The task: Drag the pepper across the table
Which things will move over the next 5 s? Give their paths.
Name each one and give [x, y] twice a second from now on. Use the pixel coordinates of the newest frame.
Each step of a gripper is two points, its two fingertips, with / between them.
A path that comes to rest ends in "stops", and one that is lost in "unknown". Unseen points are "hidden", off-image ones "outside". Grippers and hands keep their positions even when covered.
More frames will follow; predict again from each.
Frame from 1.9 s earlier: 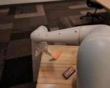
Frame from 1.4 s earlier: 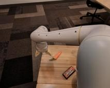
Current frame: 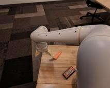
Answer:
robot's right gripper: [38, 57]/[50, 56] [38, 57]/[50, 56] [38, 57]/[50, 56] [38, 57]/[50, 56] [44, 54]/[56, 54] [49, 54]/[60, 56] [50, 55]/[61, 58] [49, 55]/[59, 57] [48, 54]/[58, 56] [49, 54]/[59, 56] [47, 54]/[57, 55]

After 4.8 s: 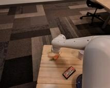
orange carrot-shaped toy pepper: [56, 56] [53, 56] [48, 54] [49, 54] [49, 54] [49, 54] [48, 54] [47, 53] [45, 54] stops
robot's right gripper: [48, 54]/[58, 56] [45, 54]/[54, 55] [39, 53]/[49, 52] [38, 50]/[48, 49] [41, 51]/[51, 49] [42, 52]/[52, 51] [39, 54]/[49, 53] [37, 54]/[47, 52] [32, 54]/[41, 51] [31, 52]/[40, 48] [36, 51]/[46, 48]

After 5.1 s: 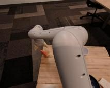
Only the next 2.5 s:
orange carrot-shaped toy pepper: [45, 54] [45, 54] [45, 54] [45, 54] [44, 54] [40, 60]
robot's right gripper: [37, 51]/[47, 48] [41, 54]/[52, 54] [41, 55]/[52, 57] [41, 56]/[51, 58] [39, 55]/[49, 55] [36, 53]/[46, 53]

